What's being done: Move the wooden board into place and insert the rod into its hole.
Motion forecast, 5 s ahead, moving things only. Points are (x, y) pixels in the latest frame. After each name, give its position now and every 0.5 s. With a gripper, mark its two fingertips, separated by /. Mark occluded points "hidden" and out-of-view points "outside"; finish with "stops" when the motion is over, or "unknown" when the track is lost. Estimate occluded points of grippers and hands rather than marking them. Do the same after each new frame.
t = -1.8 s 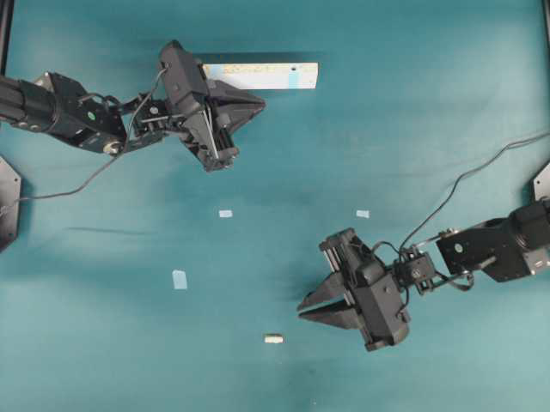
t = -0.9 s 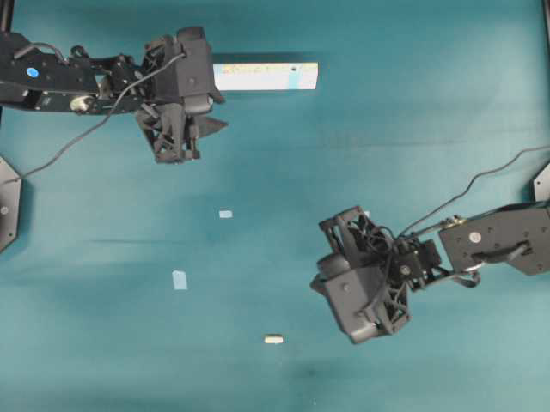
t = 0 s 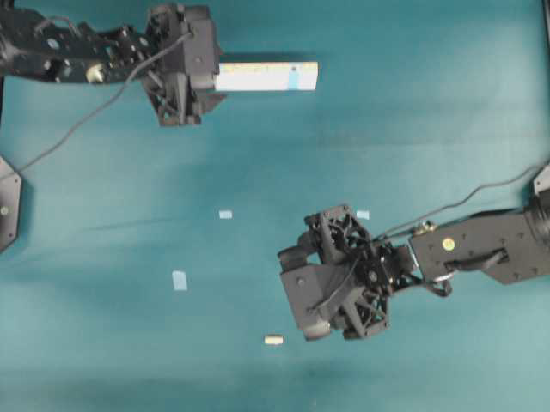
white wooden board: (242, 76) (242, 76) (242, 75) (246, 69) (265, 102) (284, 162) (296, 197) (298, 200) (298, 206) stops
robot's left gripper: (218, 47)/(222, 101) (222, 49)/(228, 101) (219, 71)/(222, 92) (223, 70)/(225, 85) (240, 91)/(243, 107) (256, 165)/(257, 181) (269, 191)/(270, 207) (275, 193)/(276, 208) (273, 200)/(274, 216) stops

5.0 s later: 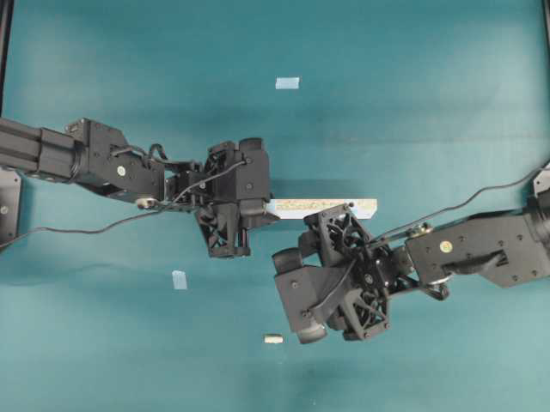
robot's left gripper: (272, 202)/(272, 218) (270, 187)/(272, 233) (248, 187)/(249, 232) (247, 182)/(248, 228) (239, 183)/(241, 228) (242, 182)/(243, 228) (242, 188)/(242, 234) stops
robot's right gripper: (304, 311)/(292, 258) (303, 312)/(290, 259) (293, 314)/(284, 259) (270, 342)/(270, 287) (246, 355)/(255, 302) (248, 359)/(257, 308) (245, 356)/(253, 315) (248, 355)/(254, 321) (248, 353)/(252, 327) (247, 352)/(251, 329) (249, 338)/(249, 332)

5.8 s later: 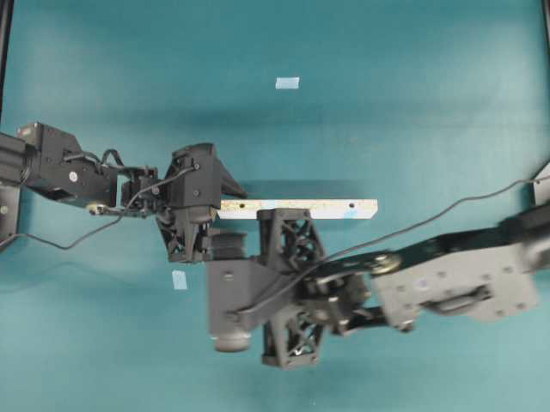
white wooden board: (298, 209) (298, 209) (298, 210) (298, 210) (298, 210) (299, 202) (299, 199) stops
short wooden rod: hidden hidden (291, 227) (324, 210) (350, 186) (375, 182) (354, 188) (346, 192) (343, 191) (342, 189) (349, 190)
robot's left gripper: (240, 191)/(240, 237) (243, 191)/(243, 237) (250, 192)/(250, 237) (254, 203)/(254, 221) (254, 203)/(254, 220) (254, 192)/(255, 209) stops
robot's right gripper: (225, 290)/(225, 283) (253, 262)/(253, 255) (285, 234)/(284, 226) (324, 213)/(324, 207) (355, 189)/(354, 183) (392, 180)/(391, 175) (359, 188)/(358, 182) (351, 193)/(350, 188) (349, 193)/(348, 188) (347, 191)/(347, 186) (352, 194)/(352, 189)

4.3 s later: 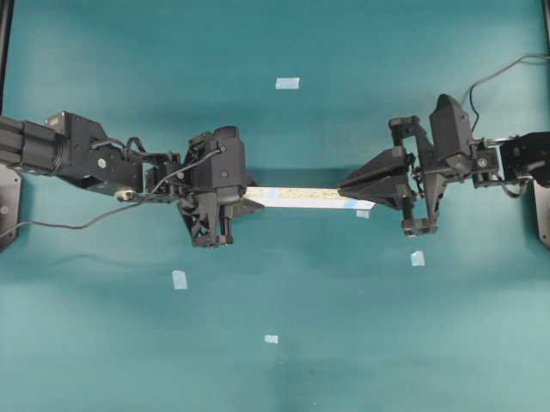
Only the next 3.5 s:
short wooden rod: (339, 189) (346, 190) (351, 191) (352, 191) (353, 191) (351, 190) stops
robot's left gripper: (253, 189)/(254, 206) (253, 189)/(254, 205) (253, 189)/(254, 205) (253, 188)/(254, 204) (252, 188)/(254, 204) (252, 187)/(254, 203) (253, 186)/(254, 203) (245, 165)/(249, 213)
robot's right gripper: (344, 190)/(343, 185) (350, 192)/(349, 187) (361, 197)/(360, 192) (366, 203)/(366, 203) (365, 201)/(365, 201) (383, 184)/(383, 184) (383, 200)/(385, 155) (380, 196)/(383, 148)

